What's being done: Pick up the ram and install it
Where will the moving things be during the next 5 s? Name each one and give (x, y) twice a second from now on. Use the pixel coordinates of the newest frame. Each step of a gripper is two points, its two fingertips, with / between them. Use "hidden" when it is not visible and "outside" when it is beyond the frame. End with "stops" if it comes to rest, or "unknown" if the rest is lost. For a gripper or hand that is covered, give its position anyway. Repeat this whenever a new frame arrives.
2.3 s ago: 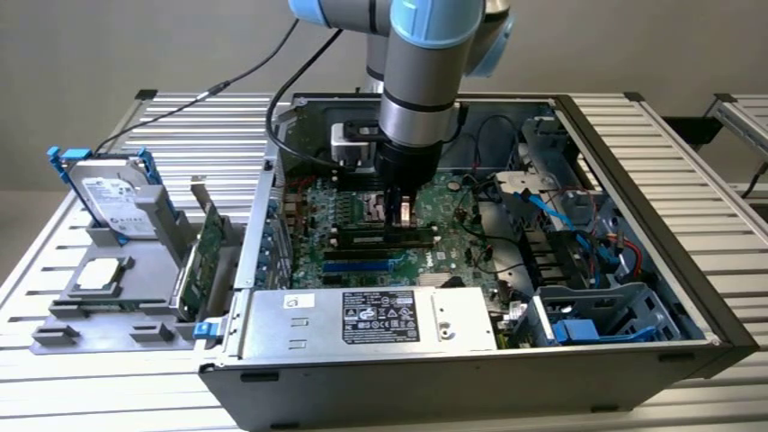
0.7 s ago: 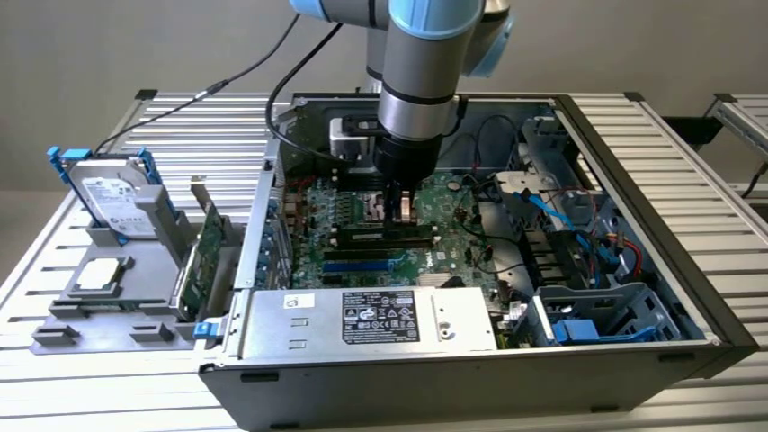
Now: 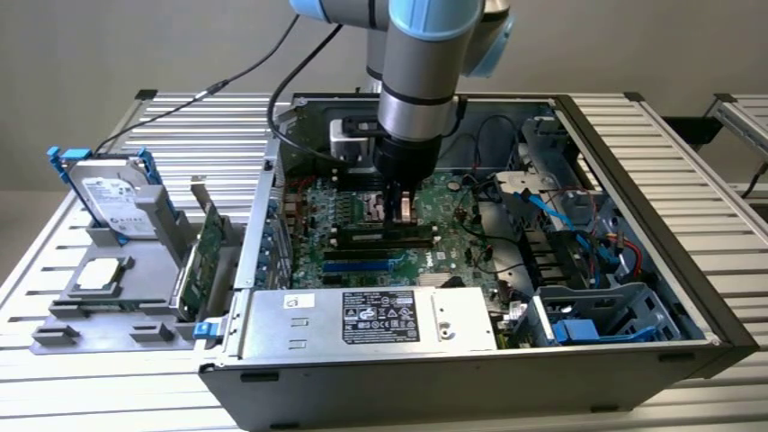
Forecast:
gripper: (389, 234)/(390, 236) (389, 236)/(390, 238) (389, 237)/(390, 239) (389, 238)/(389, 240) (388, 229)/(390, 242) (387, 218)/(391, 236) (387, 208)/(391, 226) (387, 208)/(391, 225) (388, 214)/(390, 220) stops

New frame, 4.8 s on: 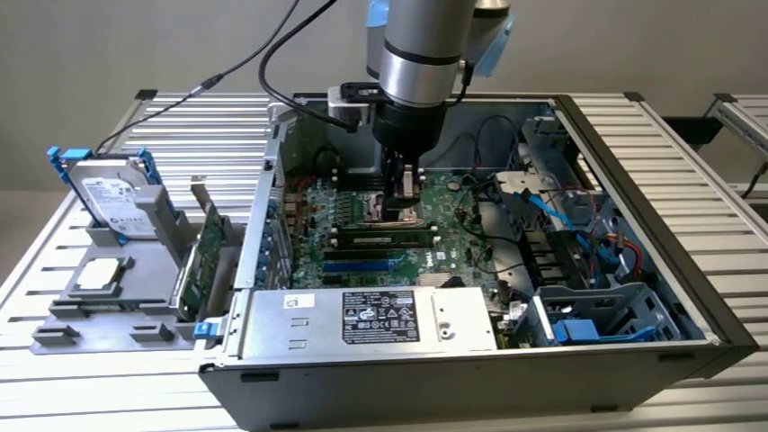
gripper: (389, 217)/(389, 217) (389, 217)/(389, 217) (389, 217)/(389, 217) (389, 221)/(389, 221) (389, 224)/(389, 224) (388, 225)/(389, 226) (389, 226)/(389, 226) (389, 229)/(389, 229) (389, 233)/(389, 233) (389, 232)/(389, 232) (389, 226)/(389, 226)

